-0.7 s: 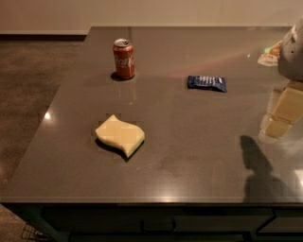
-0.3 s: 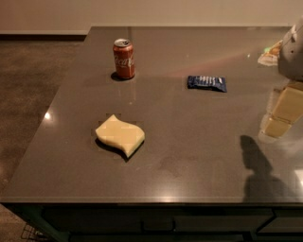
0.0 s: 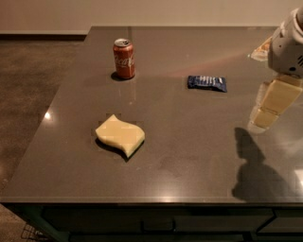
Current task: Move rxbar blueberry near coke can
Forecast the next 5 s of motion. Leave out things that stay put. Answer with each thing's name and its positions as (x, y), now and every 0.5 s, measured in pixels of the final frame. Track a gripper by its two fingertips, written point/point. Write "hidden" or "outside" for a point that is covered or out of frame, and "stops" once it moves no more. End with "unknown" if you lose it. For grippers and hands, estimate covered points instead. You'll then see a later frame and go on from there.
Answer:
robot gripper: (254, 130)/(251, 56) (238, 116)/(241, 51) (227, 101)/(235, 46) (222, 94)/(232, 45) (218, 91)/(231, 47) (215, 92)/(229, 51) (210, 94)/(226, 56) (207, 95)/(222, 60) (205, 95)/(220, 63) (205, 93)/(217, 68) (207, 87)/(212, 78)

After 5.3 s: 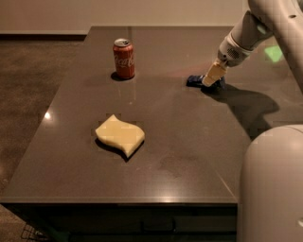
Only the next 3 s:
blue rxbar blueberry bar: (206, 82) (198, 80) (186, 80) (175, 80) (166, 81) (159, 81) (155, 84)
robot gripper: (205, 85)/(208, 78) (198, 79)/(200, 75) (187, 78)/(189, 74) (175, 78)/(178, 74) (164, 79)/(168, 75) (157, 80)/(163, 73) (151, 84)/(161, 69)

